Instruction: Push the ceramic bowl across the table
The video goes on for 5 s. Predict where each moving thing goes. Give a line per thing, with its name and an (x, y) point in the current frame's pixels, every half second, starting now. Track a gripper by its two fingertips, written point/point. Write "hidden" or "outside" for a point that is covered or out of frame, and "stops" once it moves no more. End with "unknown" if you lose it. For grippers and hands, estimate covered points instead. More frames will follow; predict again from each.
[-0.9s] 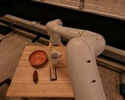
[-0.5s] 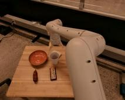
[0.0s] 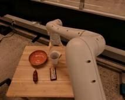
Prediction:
red ceramic bowl: (38, 58) (38, 58) (38, 58) (38, 58) (38, 58) (38, 58) (38, 58) (38, 58) (37, 58) (35, 59) (34, 60)
robot's right gripper: (50, 51)/(62, 48) (50, 51)/(62, 48) (50, 51)/(62, 48) (50, 51)/(62, 48) (48, 52)/(59, 48) (47, 53)/(58, 48) (48, 53)/(58, 49) (48, 53)/(58, 49) (47, 55)/(56, 50) (45, 56)/(54, 50) (43, 57)/(52, 51)

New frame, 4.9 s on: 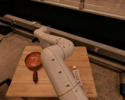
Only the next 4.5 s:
red ceramic bowl: (34, 60) (34, 60) (34, 60) (34, 60) (34, 60) (33, 61) (30, 62) (28, 62) (27, 63) (26, 63)
robot's right gripper: (43, 57)/(52, 51) (42, 58)/(51, 52) (43, 57)/(52, 51) (45, 55)/(55, 50) (45, 56)/(54, 51) (44, 58)/(52, 52) (42, 59)/(50, 53) (40, 61)/(48, 54) (39, 63)/(47, 55) (38, 63)/(45, 56)

